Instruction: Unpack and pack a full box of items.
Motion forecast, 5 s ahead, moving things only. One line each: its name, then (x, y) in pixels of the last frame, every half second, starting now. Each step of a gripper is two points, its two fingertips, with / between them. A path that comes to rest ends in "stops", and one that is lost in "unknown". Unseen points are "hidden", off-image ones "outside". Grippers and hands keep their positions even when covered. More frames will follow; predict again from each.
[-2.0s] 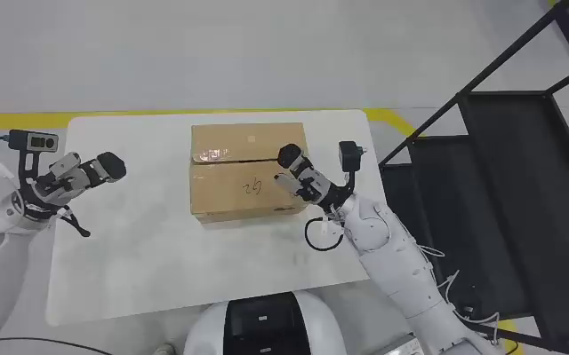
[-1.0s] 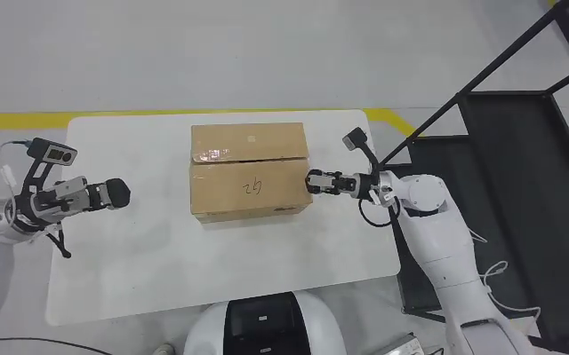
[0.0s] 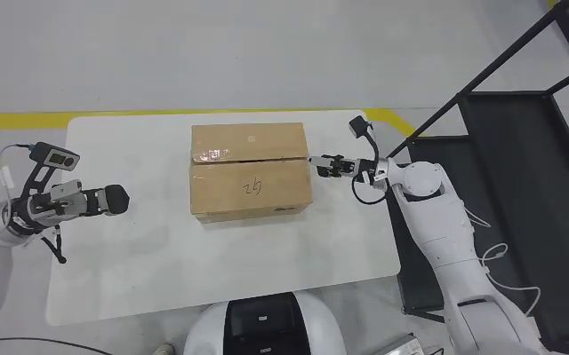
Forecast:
brown cardboard box: (250, 171) (250, 171) (250, 172) (251, 184) (250, 183) (251, 185) (251, 185) (251, 183) (250, 172) stops
robot's left gripper: (130, 196)/(73, 185) (130, 196)/(73, 185) (130, 196)/(73, 185) (139, 198)/(86, 185) (140, 201)/(91, 187) (137, 200)/(88, 186) (132, 199)/(82, 185) (133, 198)/(84, 183) (123, 197)/(73, 183) (126, 201)/(79, 186) (133, 203)/(89, 187)
robot's right gripper: (311, 160)/(318, 165) (302, 166)/(308, 170) (315, 174)/(303, 177) (302, 241)/(301, 232) (283, 254)/(298, 236) (280, 231)/(289, 221) (282, 158)/(291, 179) (290, 117)/(286, 144) (282, 79)/(278, 108) (275, 79)/(289, 104) (269, 71)/(278, 97)

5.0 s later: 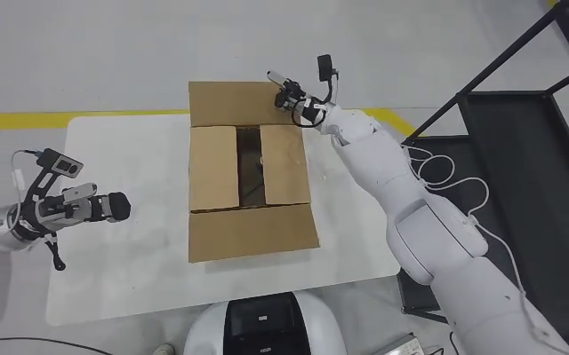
robot's left gripper: (133, 203)/(89, 187) (116, 194)/(63, 176) (119, 196)/(66, 178) (125, 197)/(74, 181) (134, 195)/(92, 177) (138, 194)/(94, 175) (99, 166)/(8, 149) (136, 180)/(81, 150) (150, 189)/(127, 156) (171, 197)/(164, 166) (146, 177)/(118, 145)
robot's right gripper: (269, 71)/(278, 97) (253, 112)/(261, 141) (239, 157)/(253, 172) (239, 166)/(255, 183) (222, 175)/(244, 192) (203, 177)/(222, 196) (147, 209)/(171, 215) (143, 204)/(168, 215) (155, 172)/(169, 185) (242, 135)/(236, 147) (251, 142)/(247, 157)

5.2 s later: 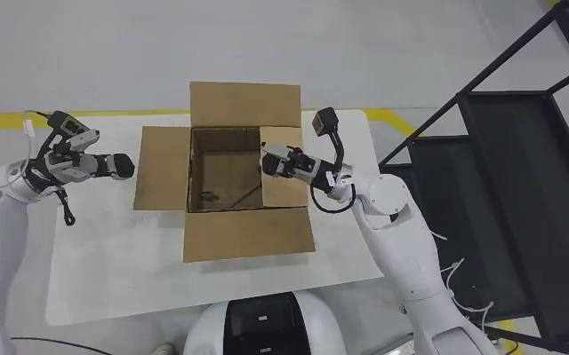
robot's left gripper: (136, 163)/(93, 132) (213, 186)/(205, 163) (245, 169)/(261, 154) (249, 166)/(264, 153) (250, 162)/(274, 150) (273, 146)/(290, 132) (314, 145)/(334, 132) (315, 147)/(342, 140) (319, 147)/(344, 134) (327, 145)/(353, 133) (274, 119)/(292, 106)
robot's right gripper: (266, 144)/(265, 161) (351, 146)/(328, 169) (357, 150)/(334, 172) (354, 149)/(330, 172) (354, 149)/(330, 172) (354, 149)/(330, 172) (358, 158)/(327, 179) (334, 165)/(325, 191) (359, 159)/(332, 183) (330, 166)/(325, 193) (319, 163)/(325, 192)

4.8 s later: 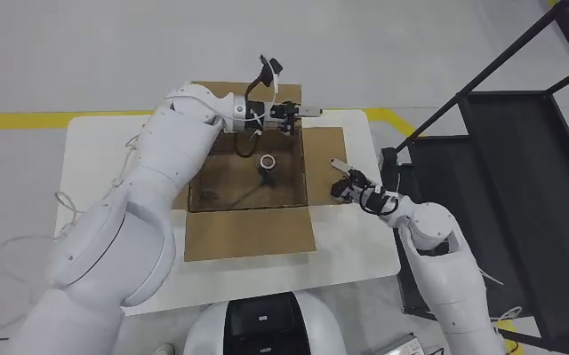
robot's left gripper: (300, 126)/(320, 111) (237, 124)/(243, 110) (176, 148)/(165, 139) (132, 159)/(106, 150) (128, 159)/(98, 151) stops
robot's right gripper: (333, 159)/(334, 188) (313, 164)/(322, 192) (309, 152)/(319, 175) (236, 189)/(268, 189) (225, 188)/(263, 181) (225, 188)/(263, 181) (225, 188)/(264, 180) (228, 181)/(270, 171) (251, 166)/(272, 161) (260, 167)/(279, 163) (245, 165)/(280, 158)

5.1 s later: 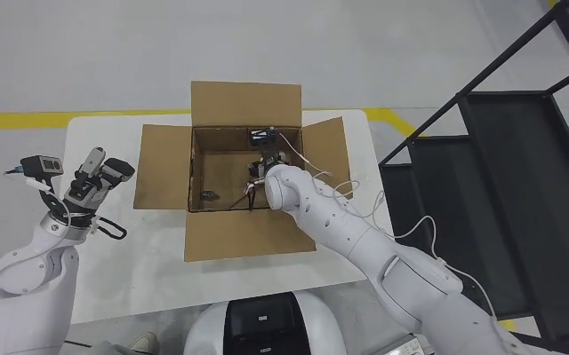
white tape roll: hidden hidden (269, 162) hidden hidden (252, 152) (265, 148) (343, 155) (367, 185) (358, 204) (359, 203)
robot's right gripper: (243, 166)/(283, 158) (248, 163)/(291, 157) (268, 161)/(286, 160) (265, 161)/(280, 160) (270, 163)/(271, 163) (252, 148)/(253, 148) (258, 146)/(259, 146) (355, 151)/(356, 152) (369, 186)/(369, 186) (362, 203)/(363, 204) (365, 201)/(366, 201)

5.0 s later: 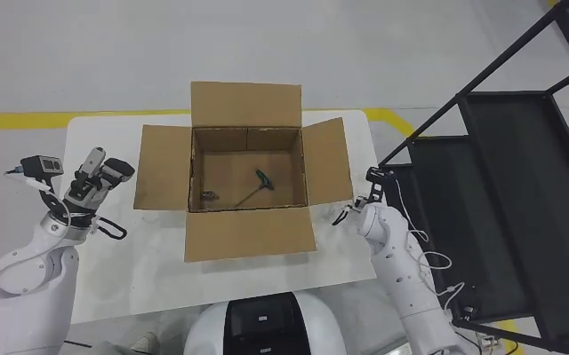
green T-handle hex key: (258, 186) (258, 186) (258, 186) (258, 186) (258, 186) (258, 186) (258, 186) (258, 187) (253, 185) (246, 180) (242, 174)
robot's right gripper: (365, 201)/(366, 201) (348, 194)/(375, 205) (361, 156)/(407, 179) (306, 123)/(362, 126) (229, 169)/(276, 153) (230, 189)/(272, 168) (243, 189)/(276, 165) (257, 182)/(269, 173) (258, 182)/(265, 177) (257, 166)/(259, 165) (254, 145)/(255, 145)

